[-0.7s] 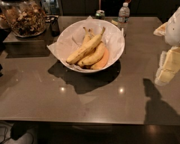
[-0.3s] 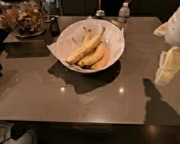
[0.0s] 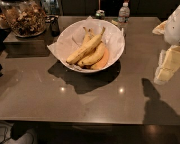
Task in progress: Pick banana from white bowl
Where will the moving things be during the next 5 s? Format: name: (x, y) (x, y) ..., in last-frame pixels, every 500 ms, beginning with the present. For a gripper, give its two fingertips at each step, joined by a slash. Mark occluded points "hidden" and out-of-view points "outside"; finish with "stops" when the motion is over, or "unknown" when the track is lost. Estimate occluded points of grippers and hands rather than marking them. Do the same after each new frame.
robot gripper: (153, 32)/(158, 83) (121, 25)/(134, 74) (91, 18)/(112, 65) (73, 14)/(99, 60) (77, 15)/(102, 60) (74, 19)/(98, 56) (73, 24)/(91, 53) (73, 33)/(85, 52) (73, 40)/(83, 56) (74, 46)/(82, 60) (77, 50)/(81, 59)

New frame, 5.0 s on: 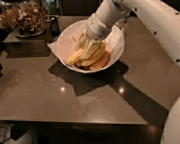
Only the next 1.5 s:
long yellow spotted banana: (85, 51) (90, 51) (95, 52) (98, 53)
robot gripper: (77, 50)/(81, 59) (81, 48)/(85, 58) (86, 45)/(90, 57) (89, 44)/(92, 57)

